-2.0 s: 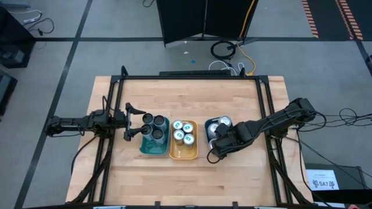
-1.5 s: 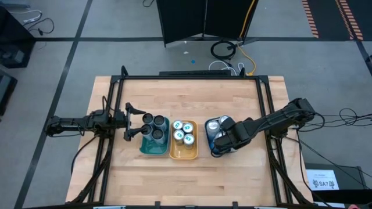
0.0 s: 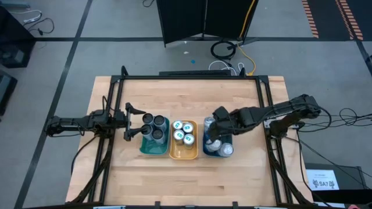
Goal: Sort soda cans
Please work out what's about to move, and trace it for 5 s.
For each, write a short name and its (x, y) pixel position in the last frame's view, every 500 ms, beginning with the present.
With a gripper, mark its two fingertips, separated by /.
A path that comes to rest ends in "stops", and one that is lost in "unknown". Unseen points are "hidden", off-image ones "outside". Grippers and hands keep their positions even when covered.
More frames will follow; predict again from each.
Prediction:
robot's right gripper: (211, 131)/(224, 122) (210, 117)/(221, 107) (212, 126)/(223, 115) (213, 132)/(223, 121) (210, 134)/(220, 122) (211, 132)/(221, 120) (215, 139)/(224, 127) (211, 145)/(220, 132) (209, 144)/(219, 131) (209, 142)/(219, 129) (217, 154)/(225, 139)

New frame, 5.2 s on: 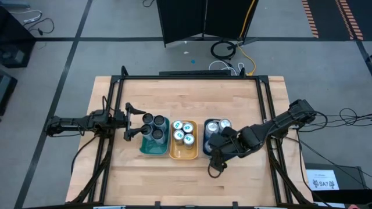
robot's right gripper: (211, 158)/(218, 142) (217, 156)/(220, 142) (227, 139)/(227, 138) (231, 131)/(231, 131) (235, 131)/(235, 131) stops

